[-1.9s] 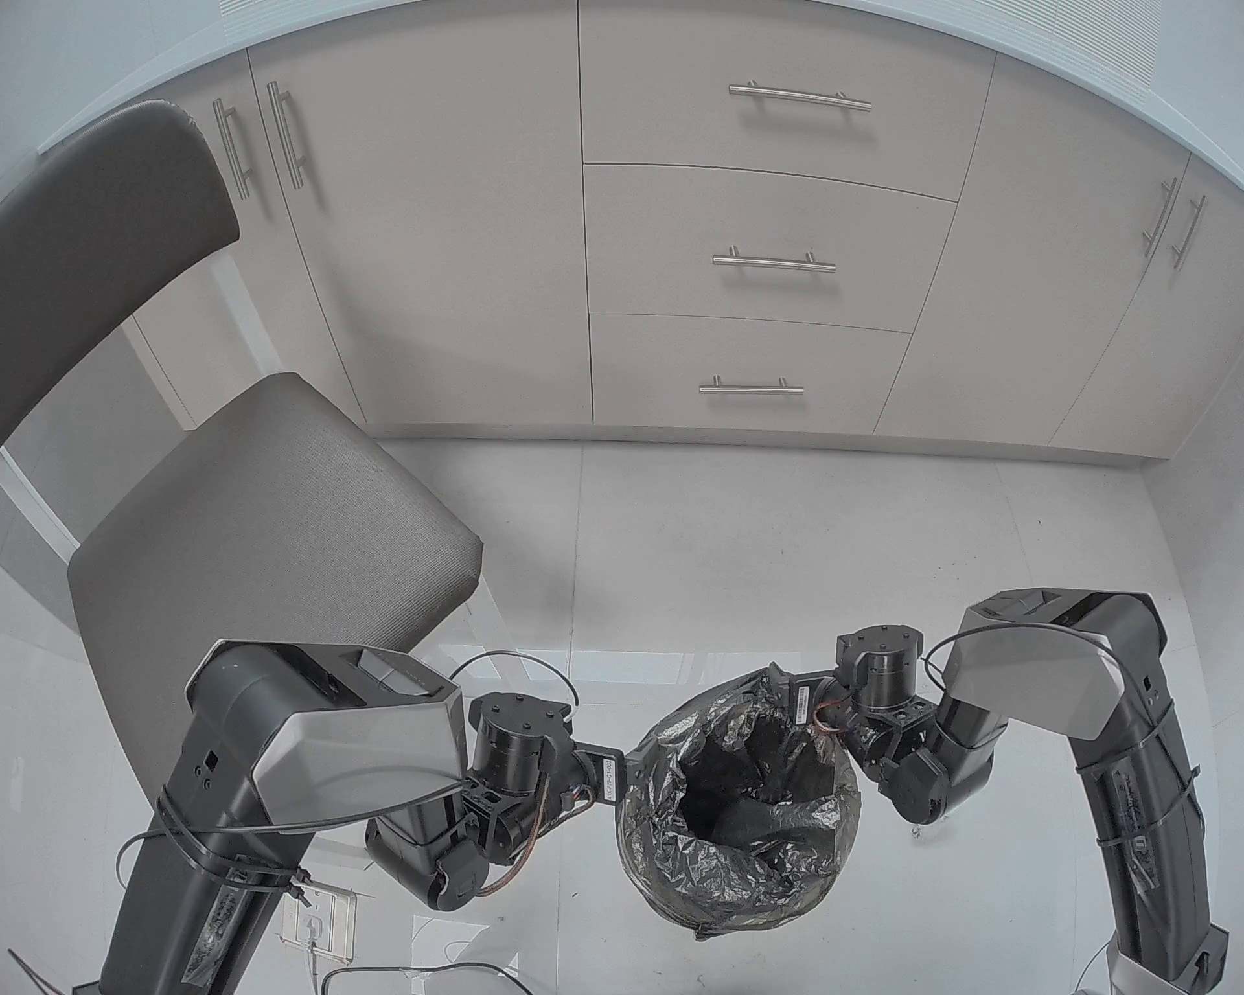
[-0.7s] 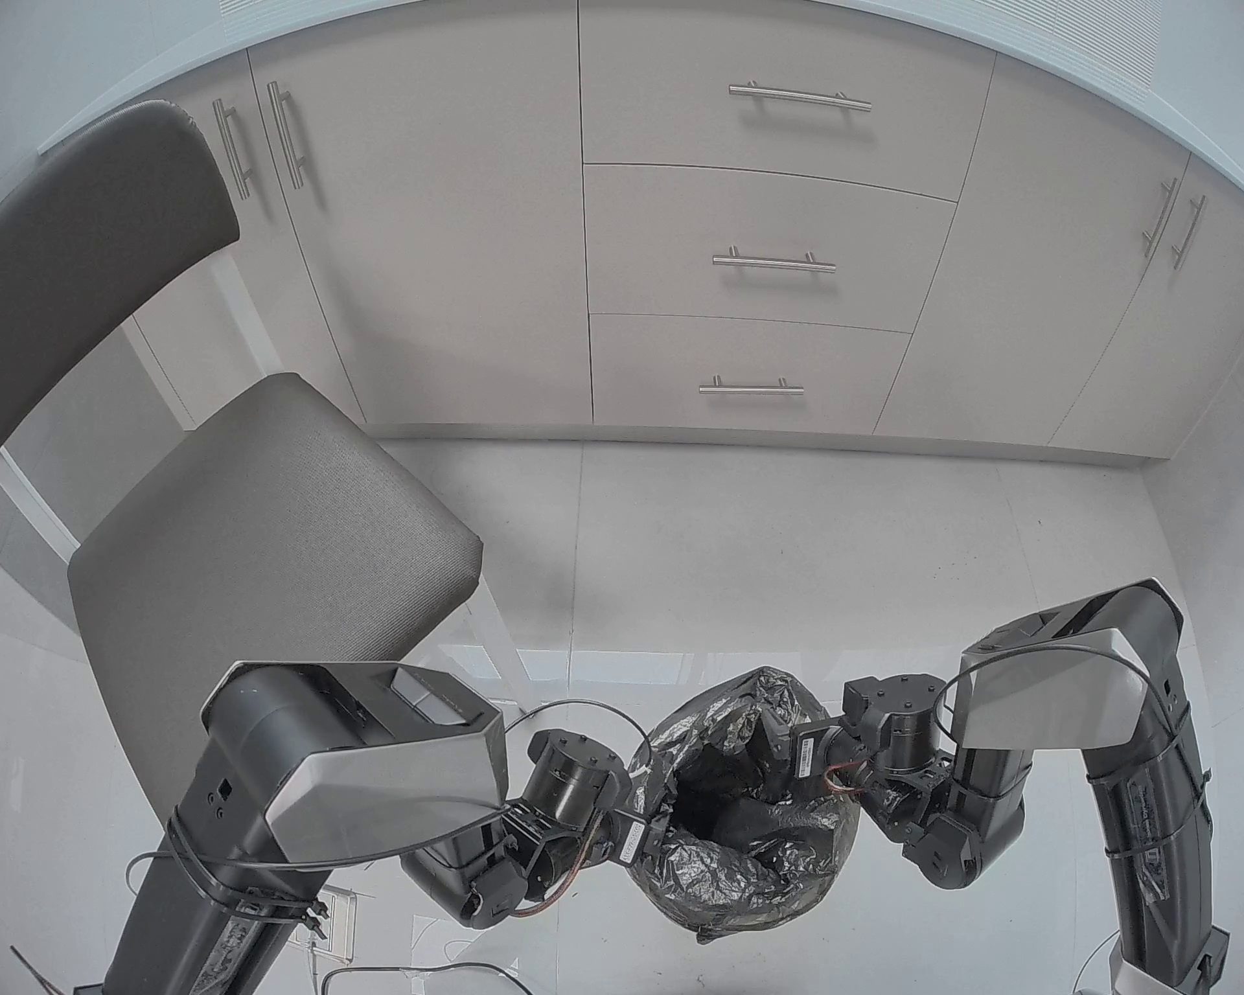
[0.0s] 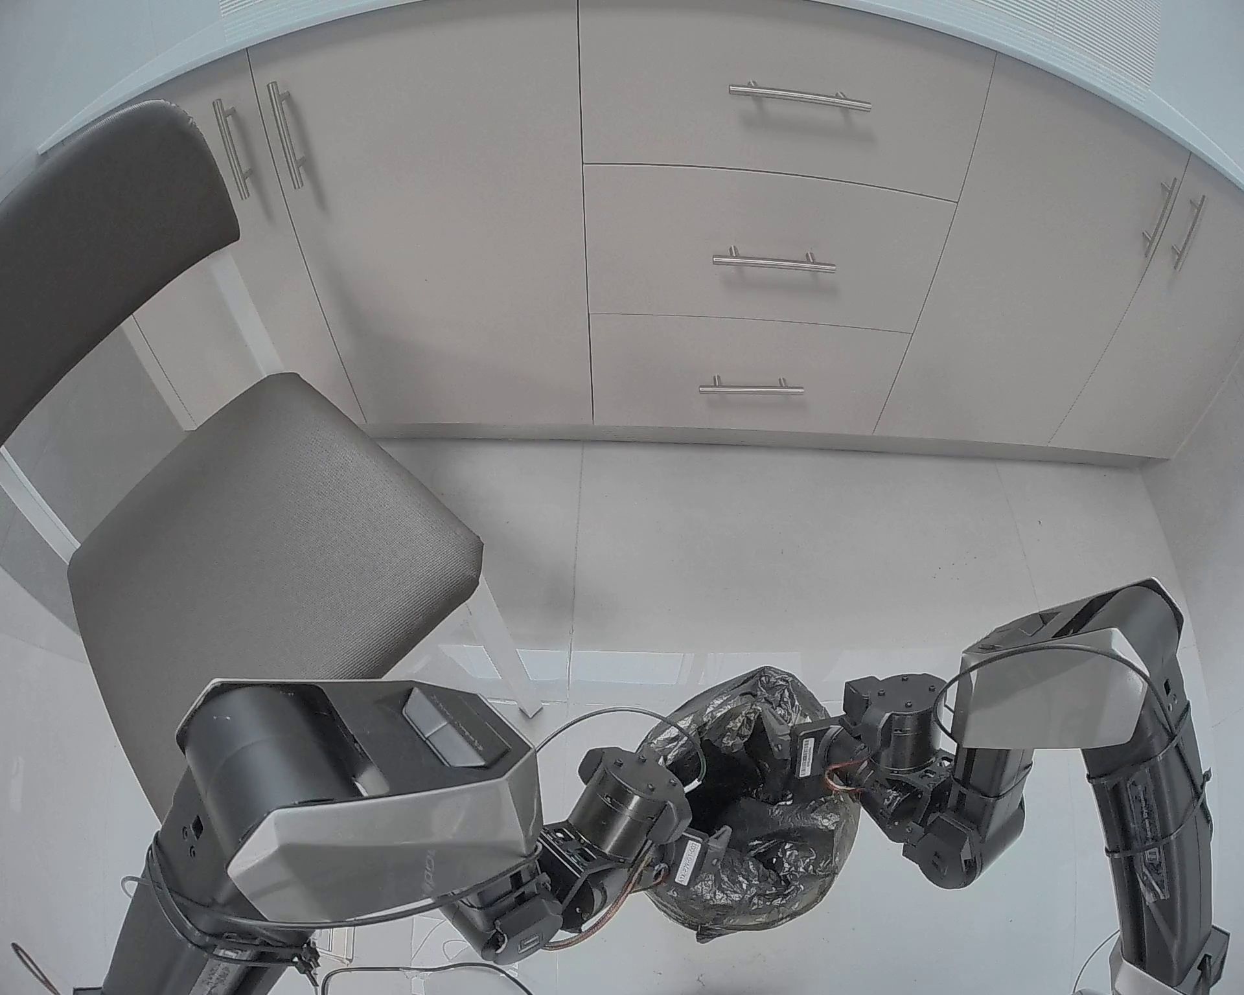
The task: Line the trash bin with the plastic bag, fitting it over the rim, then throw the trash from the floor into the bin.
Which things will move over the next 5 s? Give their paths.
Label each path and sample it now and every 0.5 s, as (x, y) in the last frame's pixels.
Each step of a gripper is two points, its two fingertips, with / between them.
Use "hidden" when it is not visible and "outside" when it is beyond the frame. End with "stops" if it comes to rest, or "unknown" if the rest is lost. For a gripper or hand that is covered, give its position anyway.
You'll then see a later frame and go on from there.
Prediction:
black plastic bag: (739, 803) (739, 803) (739, 803) (739, 803) (739, 803) (739, 803) (734, 801) (709, 794) (700, 793) stops
round trash bin: (739, 810) (739, 810) (739, 810) (739, 810) (739, 810) (739, 810) (734, 809) (710, 804) (702, 803) stops
robot's left gripper: (634, 800)/(725, 833) (713, 834)/(813, 858) (717, 845)/(813, 869) (700, 823)/(800, 838) (610, 845)/(716, 869) (625, 822)/(724, 848) (632, 820)/(728, 845) (622, 833)/(715, 863) (622, 838)/(717, 870) (651, 817)/(756, 842) (638, 799)/(748, 815)
robot's right gripper: (773, 710)/(858, 693) (773, 710)/(857, 693) (773, 711)/(857, 694) (773, 713)/(857, 695) (773, 713)/(857, 696) (774, 712)/(858, 695) (773, 711)/(857, 694) (773, 711)/(857, 694) (773, 710)/(857, 693) (774, 713)/(857, 695) (762, 759)/(843, 728)

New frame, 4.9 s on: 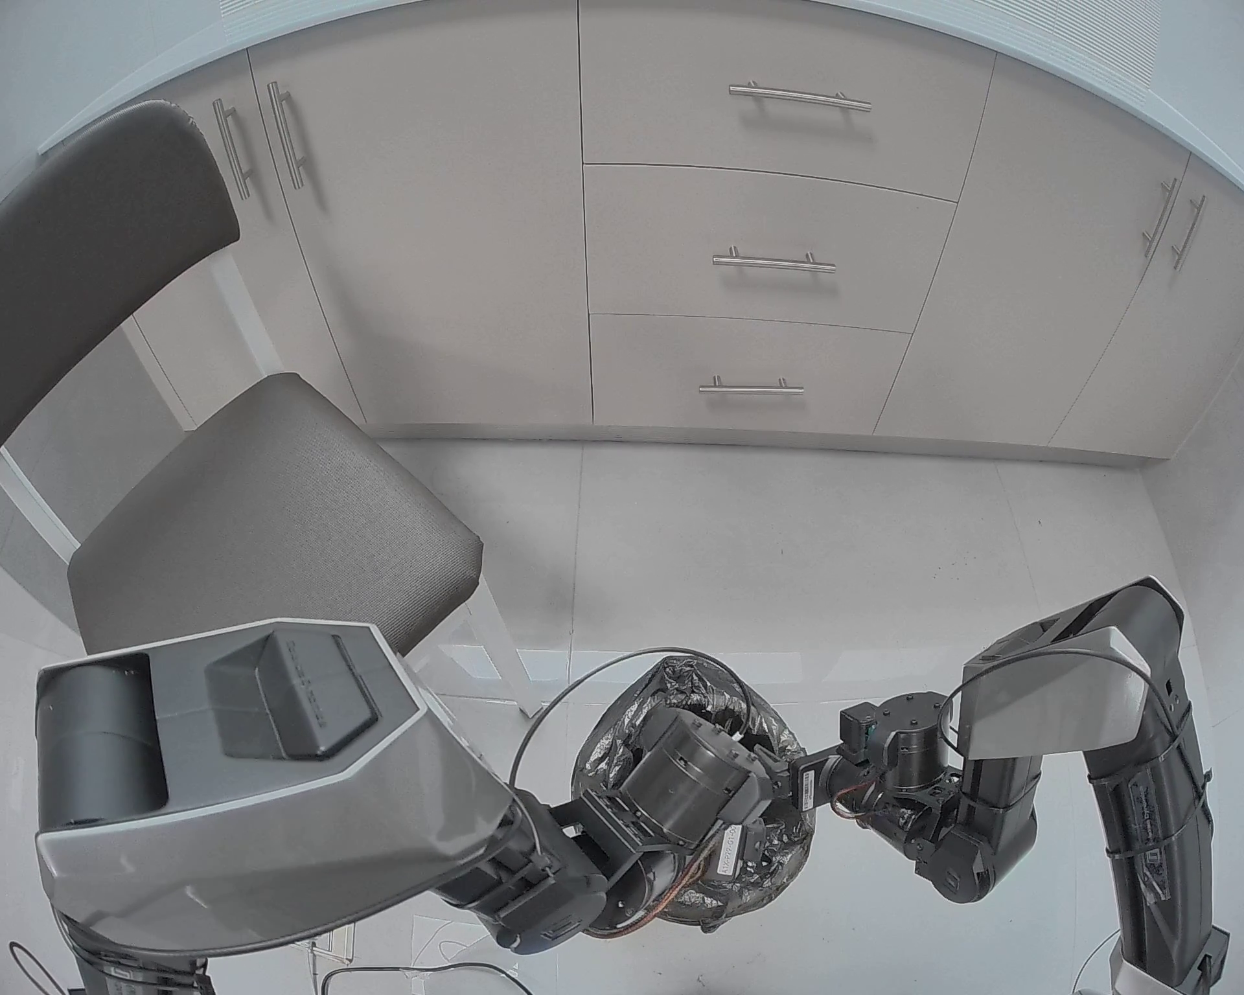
robot's left gripper: (644, 808)/(755, 826) (619, 798)/(728, 811) (616, 798)/(724, 811) (616, 798)/(724, 811) (626, 782)/(738, 789) (534, 656)/(669, 655) (260, 626)/(364, 604) (62, 722)/(125, 693) outside/(48, 803) (14, 826)/(82, 834) (31, 832)/(109, 855)
robot's right gripper: (765, 750)/(846, 722) (767, 783)/(846, 749) (785, 780)/(864, 749) (803, 770)/(882, 741) (804, 772)/(883, 742) (812, 733)/(895, 704) (836, 669)/(922, 644) (860, 622)/(948, 600) (863, 616)/(952, 595) (871, 607)/(960, 590) (873, 558)/(965, 543)

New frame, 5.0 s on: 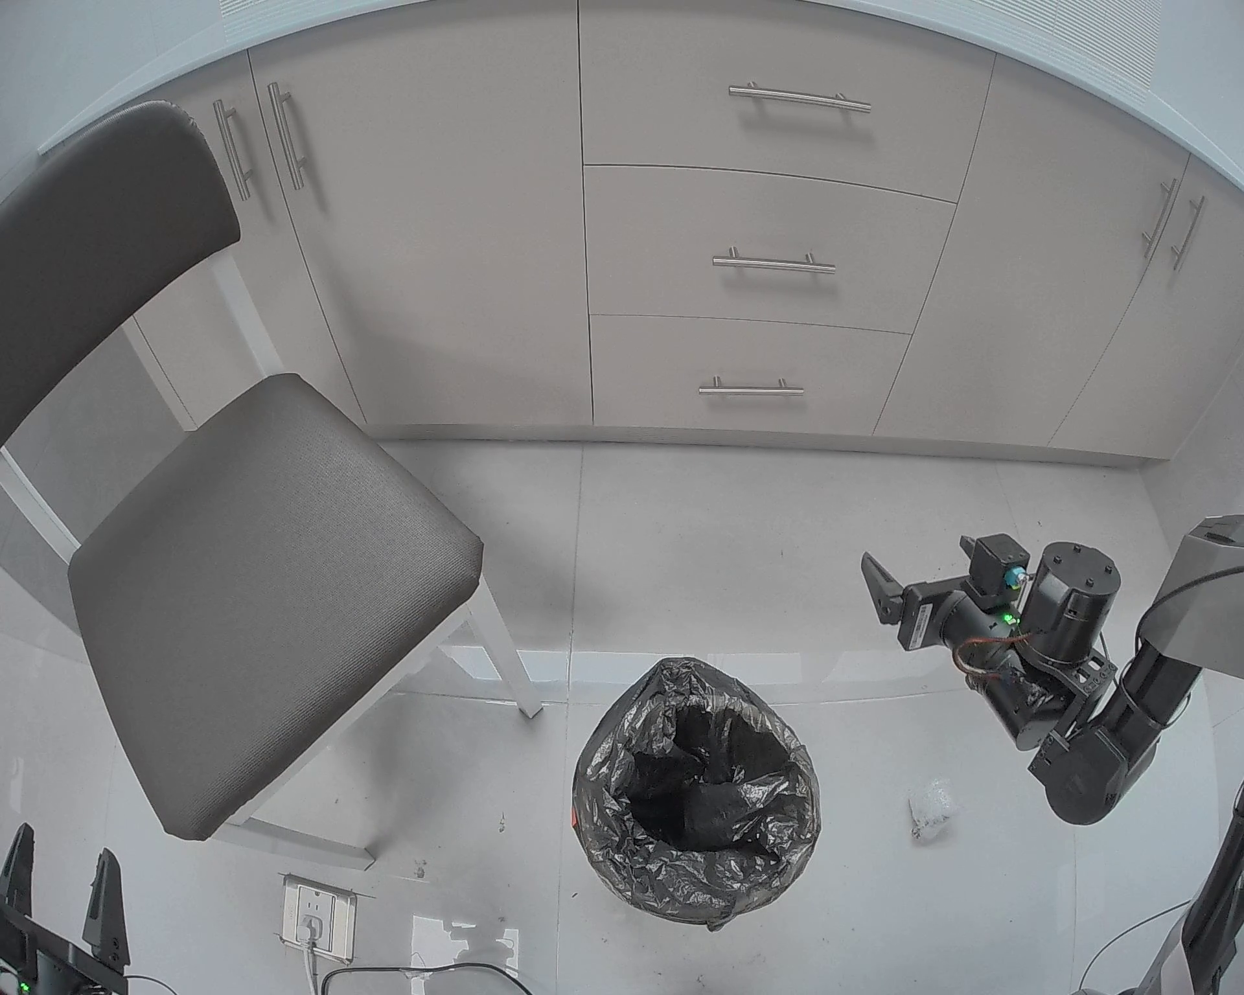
robot's left gripper: (31, 832)/(109, 855) (44, 835)/(133, 875) (57, 839)/(149, 891) stops
robot's right gripper: (873, 558)/(965, 543) (858, 459)/(948, 462) (854, 448)/(934, 451) (886, 500)/(956, 499) (906, 670)/(967, 653) (921, 703)/(980, 684) (916, 738)/(975, 714) (900, 761)/(958, 734) (898, 763)/(956, 734) (898, 775)/(956, 746) (896, 774)/(955, 747)

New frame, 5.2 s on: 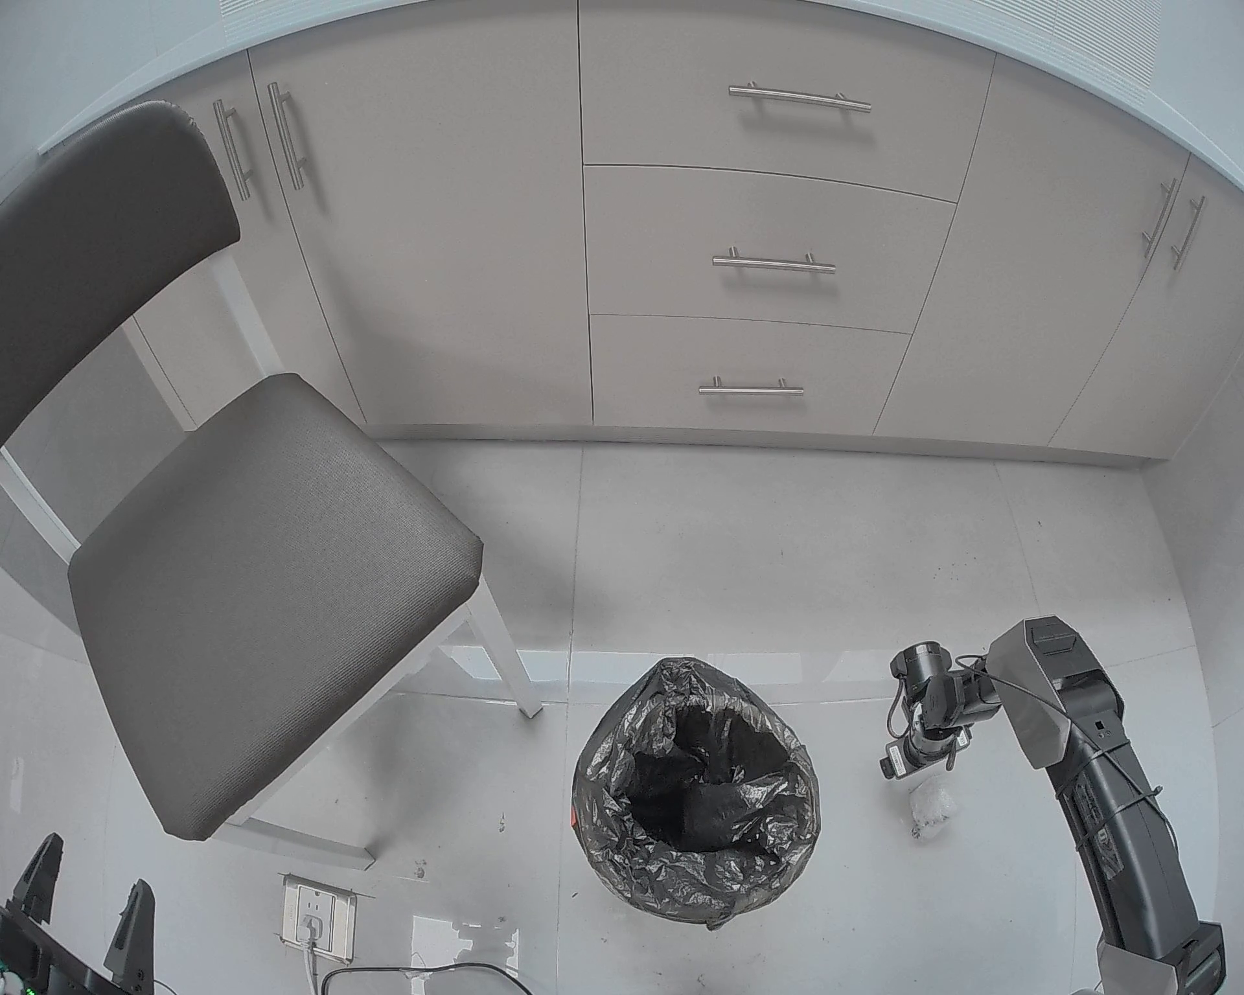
black plastic bag: (696, 793) (692, 755) (690, 733) stops
round trash bin: (698, 801) (694, 763) (691, 741) stops
crumpled white trash: (931, 810) (924, 780) (921, 762) (919, 760) (920, 760) (921, 760) (921, 761) (934, 793) (928, 703) (837, 673) (741, 690)
robot's left gripper: (60, 841)/(143, 885) (59, 841)/(142, 884) (60, 842)/(143, 885) (59, 841)/(142, 884) (59, 841)/(141, 883) (59, 841)/(141, 883) (59, 841)/(142, 884) (54, 840)/(138, 880) (64, 842)/(154, 895) stops
robot's right gripper: (897, 774)/(955, 746) (896, 774)/(955, 746) (896, 774)/(955, 746) (900, 769)/(959, 742) (909, 766)/(960, 743) (929, 757)/(940, 751) (925, 755)/(937, 751) (940, 806)/(952, 801) (934, 697)/(948, 691) (832, 613)/(849, 603) (727, 677)/(745, 664)

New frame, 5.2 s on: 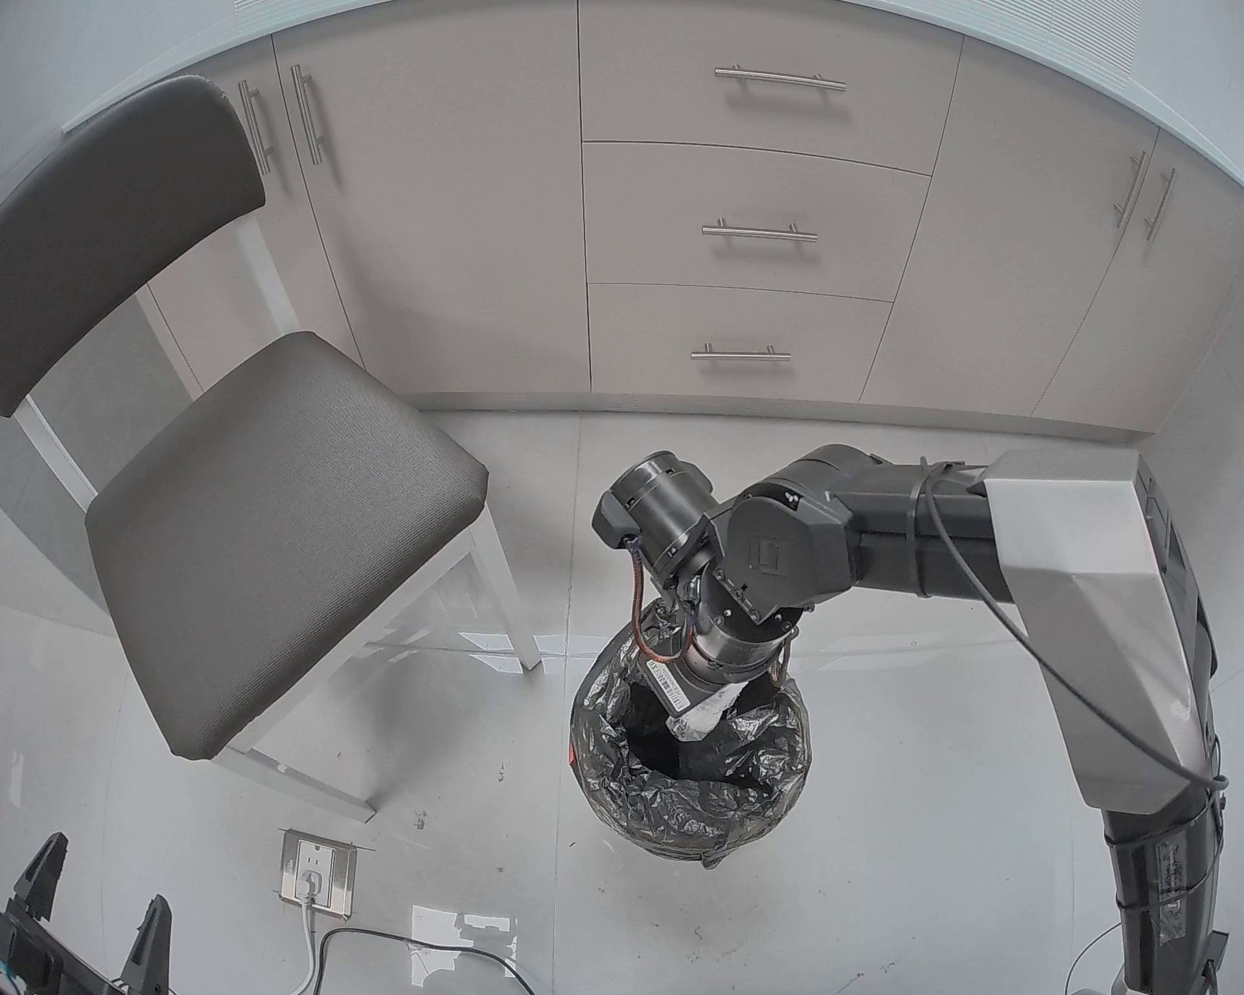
black plastic bag: (690, 731) (691, 747) (692, 764) (693, 784) (694, 799) stops
round trash bin: (690, 738) (692, 755) (693, 771) (695, 791) (696, 806) stops
crumpled white trash: (706, 703) (708, 715) (710, 726) (719, 744) (729, 772) (724, 790) (699, 814) (675, 834) stops
robot's right gripper: (699, 675)/(717, 663) (696, 682)/(713, 669) (697, 695)/(715, 682) (699, 707)/(716, 694) (718, 752)/(734, 738) (712, 767)/(727, 753) (689, 785)/(741, 739) (673, 794)/(753, 725) (674, 792)/(753, 723) (673, 791)/(753, 721) (667, 780)/(749, 708)

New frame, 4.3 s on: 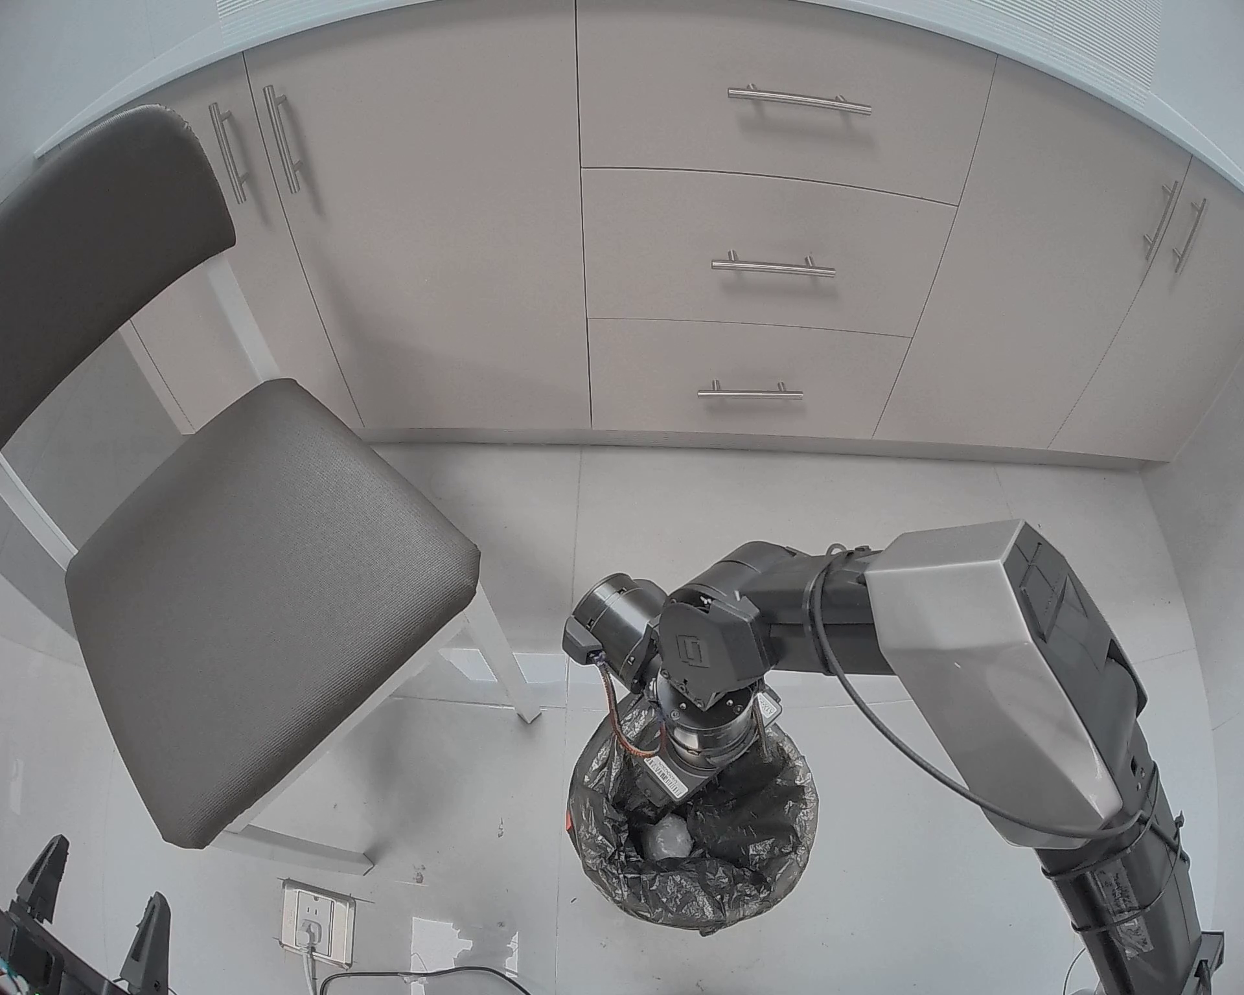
robot's right gripper: (674, 791)/(753, 721) (671, 787)/(751, 716) (673, 754)/(759, 682) (706, 702)/(801, 620) (887, 565)/(984, 468) outside outside outside outside outside (1170, 839)/(1236, 794)

